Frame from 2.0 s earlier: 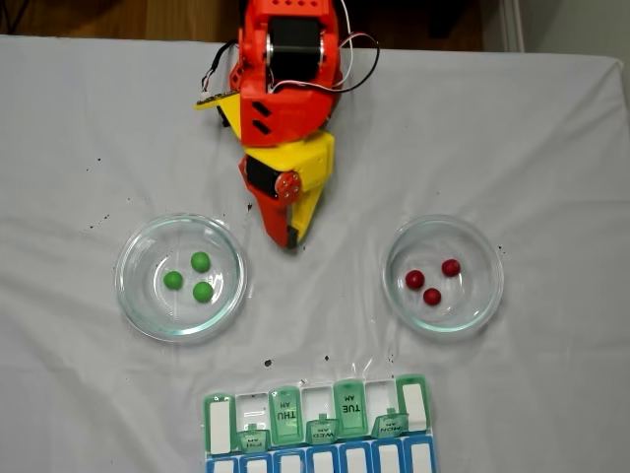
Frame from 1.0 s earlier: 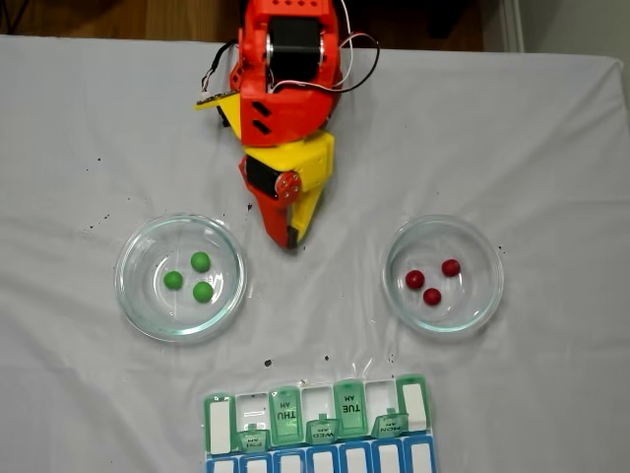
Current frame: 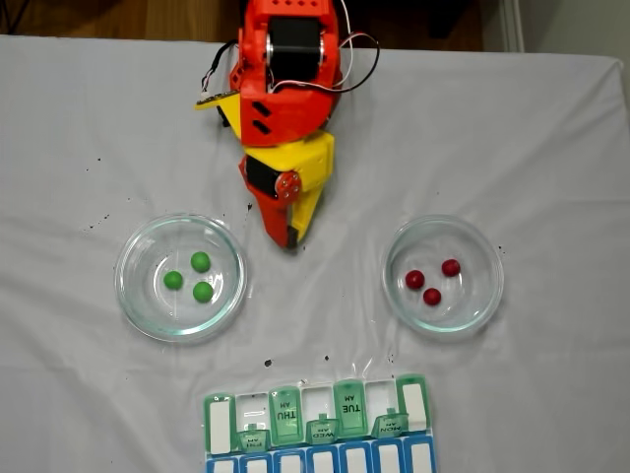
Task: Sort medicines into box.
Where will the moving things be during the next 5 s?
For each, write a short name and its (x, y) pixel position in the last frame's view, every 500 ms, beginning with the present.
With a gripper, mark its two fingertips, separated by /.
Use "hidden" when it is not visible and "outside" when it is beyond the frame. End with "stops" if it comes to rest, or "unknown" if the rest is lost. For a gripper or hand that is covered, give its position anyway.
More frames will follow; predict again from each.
gripper: (293, 187)/(289, 190) (293, 187)/(289, 190) (293, 187)/(289, 190) (295, 186)/(294, 187) (288, 224)/(288, 224) (307, 246)/(307, 246) (381, 261)/(381, 261) (424, 263)/(424, 263) (445, 267)/(446, 267) (441, 255)/(463, 274) (427, 250)/(447, 279)

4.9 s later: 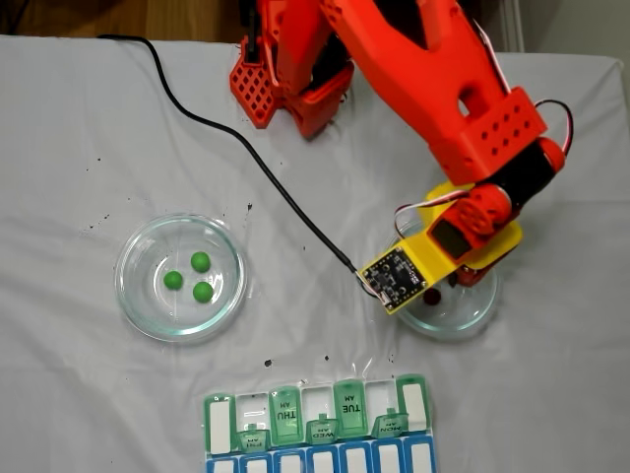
clear glass bowl: (441, 278) (441, 278) (441, 270) (442, 266) (443, 263) (443, 266) (443, 270) stops
gripper: (428, 250)/(448, 277) (426, 246)/(447, 275) (414, 227)/(432, 253) (421, 218)/(441, 245) (418, 207)/(435, 232) (419, 208)/(425, 216) (432, 237)/(439, 245) (408, 316)/(416, 327) (373, 372)/(379, 382) (395, 380)/(402, 391) (388, 405)/(395, 416)

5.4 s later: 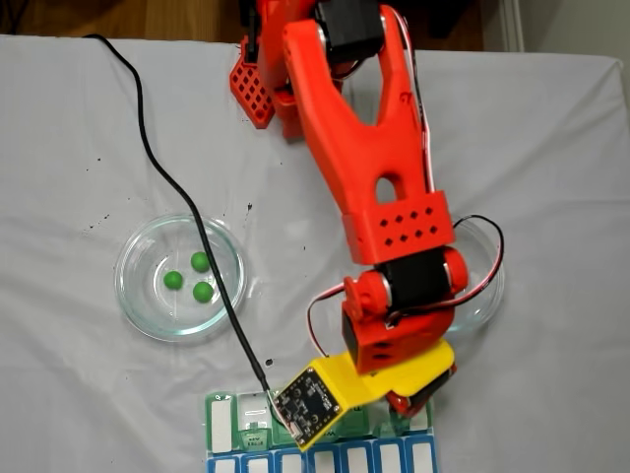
red round pill: hidden hidden (405, 259) hidden hidden hidden hidden hidden (419, 244) hidden hidden
clear glass bowl: (443, 274) (443, 274) (443, 274) (443, 275) (441, 276) (441, 272) (442, 265) (443, 261) (444, 262) (443, 268) (443, 274)
gripper: (386, 392)/(394, 402) (387, 410)/(403, 430) (410, 352)/(413, 355) (420, 239)/(424, 243) (420, 240)/(443, 266) (413, 228)/(439, 260) (426, 207)/(450, 237) (419, 209)/(438, 232) (418, 209)/(425, 217) (420, 261)/(428, 270) (352, 358)/(359, 370)

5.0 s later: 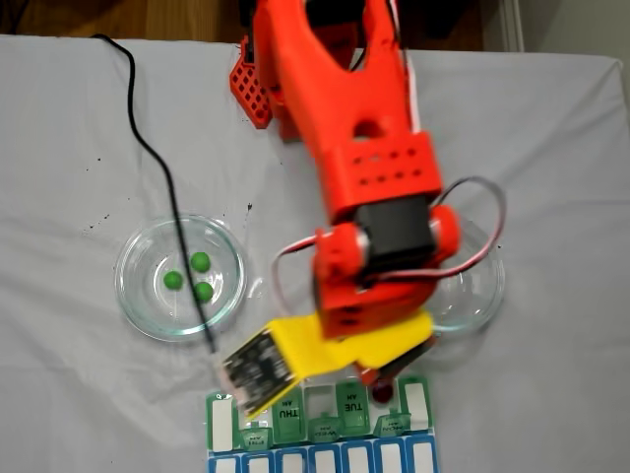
gripper: (352, 358)/(359, 370) (322, 373)/(328, 384) (315, 399)/(321, 410) (313, 406)/(327, 437) (373, 332)/(377, 336) (411, 277)/(411, 277) (404, 242)/(416, 258) (408, 224)/(427, 245) (399, 210)/(417, 230) (390, 200)/(400, 211) (381, 202)/(396, 216)

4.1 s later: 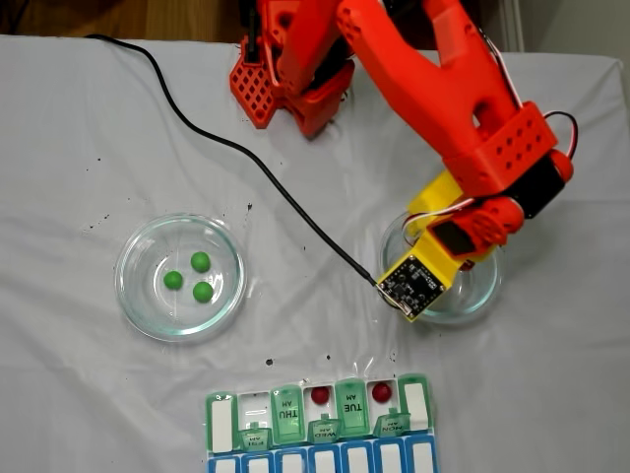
gripper: (398, 209)/(415, 227) (388, 197)/(399, 208) (380, 207)/(395, 222) (383, 197)/(398, 210) (384, 196)/(393, 204) (388, 203)/(396, 210) (412, 246)/(421, 257) (332, 362)/(339, 377) (256, 391)/(261, 406) (232, 405)/(239, 419) (240, 391)/(247, 404)

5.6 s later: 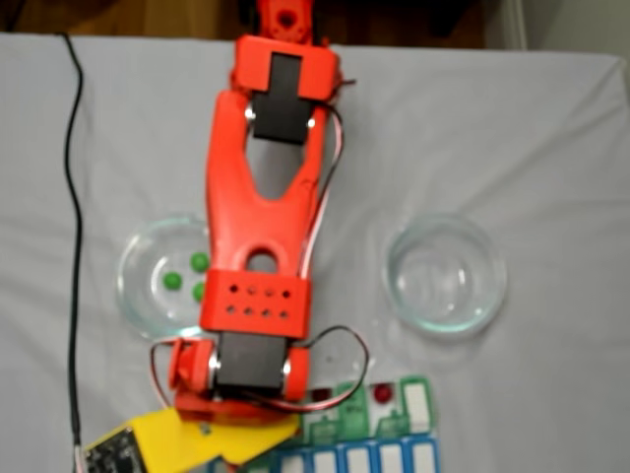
gripper: (240, 419)/(247, 436) (246, 394)/(257, 417) (215, 296)/(215, 296) (183, 232)/(183, 232) (181, 255)/(203, 266) (189, 270)/(210, 280) (194, 258)/(219, 268) (195, 256)/(219, 264) (194, 253)/(216, 261) (197, 254)/(219, 263) (193, 260)/(215, 269)

